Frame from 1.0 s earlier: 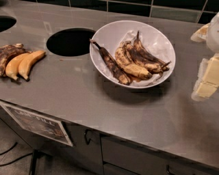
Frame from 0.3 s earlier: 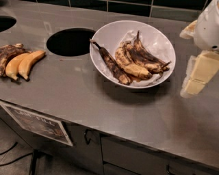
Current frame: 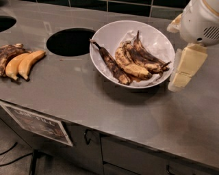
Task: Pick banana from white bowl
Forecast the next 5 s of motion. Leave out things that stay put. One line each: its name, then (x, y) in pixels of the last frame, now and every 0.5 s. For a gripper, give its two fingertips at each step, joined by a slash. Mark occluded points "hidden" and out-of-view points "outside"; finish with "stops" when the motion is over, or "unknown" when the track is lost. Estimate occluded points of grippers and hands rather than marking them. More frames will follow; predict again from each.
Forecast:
robot gripper with yellow fingers: (173, 89)/(168, 30) (168, 85)/(165, 26) (157, 77)/(160, 21) (151, 76)/(155, 21) (144, 78)/(149, 24) (139, 83)/(145, 31) (137, 85)/(143, 38) (136, 85)/(143, 44) (136, 86)/(144, 48) (135, 85)/(142, 49) (134, 84)/(141, 50)

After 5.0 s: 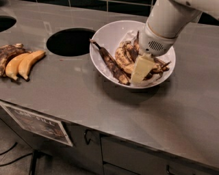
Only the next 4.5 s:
brown-spotted yellow banana: (131, 64) (131, 64) (131, 64) (131, 64) (131, 64) (131, 63) (130, 63) (139, 61) (147, 59) (152, 51)
robot gripper with yellow fingers: (134, 84)/(141, 50) (135, 83)/(141, 52) (136, 81)/(140, 56) (136, 80)/(140, 59) (137, 79)/(140, 63) (137, 77)/(139, 64) (137, 75)/(139, 65) (144, 70)/(146, 61) (151, 64)/(153, 56) (154, 58)/(156, 49)

